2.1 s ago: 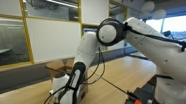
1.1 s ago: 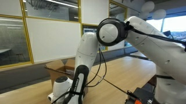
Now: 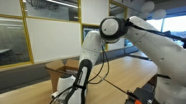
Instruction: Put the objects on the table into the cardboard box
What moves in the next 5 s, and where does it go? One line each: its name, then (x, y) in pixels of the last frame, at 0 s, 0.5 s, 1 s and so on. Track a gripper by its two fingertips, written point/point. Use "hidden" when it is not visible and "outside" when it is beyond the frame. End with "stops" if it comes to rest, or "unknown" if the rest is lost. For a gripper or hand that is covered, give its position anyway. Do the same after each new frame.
clear plastic bag: hidden hidden hidden hidden hidden (62, 102) (63, 84) (68, 67) (74, 57) (78, 62) hidden
gripper: outside outside outside outside outside outside (66, 87)/(66, 88) (71, 67)/(70, 68) (77, 60)/(77, 60) (81, 65)/(80, 66) (77, 74)/(77, 74)

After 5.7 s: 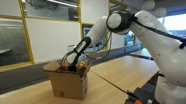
cardboard box: (68, 80) (63, 85) (59, 89) (58, 90) stops
gripper: (73, 80)/(73, 81) (71, 85)/(70, 85) (65, 88)/(64, 89) (67, 83)/(64, 85) (73, 69)/(68, 71) (83, 60)/(78, 62) (95, 60)/(90, 62) (100, 68)/(95, 71) (101, 77)/(94, 79) (96, 84)/(88, 84) (93, 86)/(85, 84)

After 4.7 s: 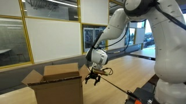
cardboard box: (58, 90) (58, 90) (57, 91) (53, 91) (45, 93) (36, 96) (27, 98) (22, 99) stops
gripper: (94, 85)/(86, 84) (92, 87)/(84, 83) (89, 88)/(81, 85) (86, 89)/(79, 86) (80, 91)/(73, 87) (72, 93)/(65, 89) (64, 96)/(56, 92) (59, 95)/(51, 91) (62, 89)/(54, 86) (76, 74)/(70, 75) (89, 65)/(85, 66)

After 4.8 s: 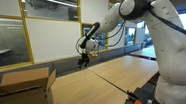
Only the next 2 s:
gripper: (85, 68)/(80, 69) (94, 61)/(90, 63) (100, 59)/(97, 60) (103, 58)/(100, 60) (104, 58)/(101, 60)

